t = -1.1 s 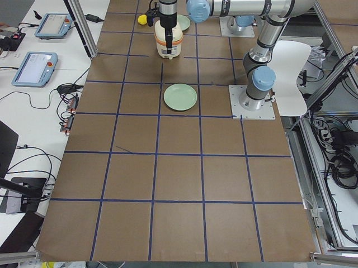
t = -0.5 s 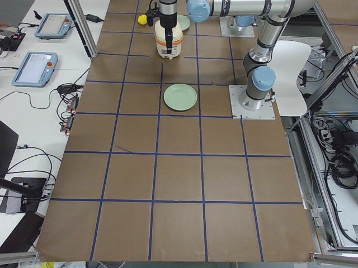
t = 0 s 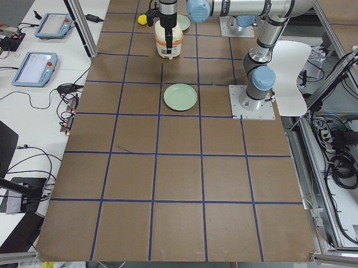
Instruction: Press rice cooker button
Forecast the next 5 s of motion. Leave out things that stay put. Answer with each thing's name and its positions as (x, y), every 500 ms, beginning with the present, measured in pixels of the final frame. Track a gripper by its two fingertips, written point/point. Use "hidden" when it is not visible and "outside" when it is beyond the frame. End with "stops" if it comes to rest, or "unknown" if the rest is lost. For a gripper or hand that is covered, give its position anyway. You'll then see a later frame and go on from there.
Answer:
robot's right gripper: outside (171, 4)/outside (170, 13)/(170, 12) (171, 16)/(171, 16) (172, 17)/(172, 17) (171, 18)/(171, 18) (171, 19)/(171, 19) (171, 19)/(171, 19) (171, 19)/(171, 19) (171, 19)/(171, 19) (170, 15)/(170, 14)

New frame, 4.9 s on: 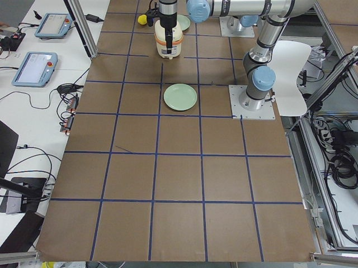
white rice cooker lid: (168, 30) (178, 20) stops
robot's right gripper: (170, 17)/(170, 17) outside outside outside stops

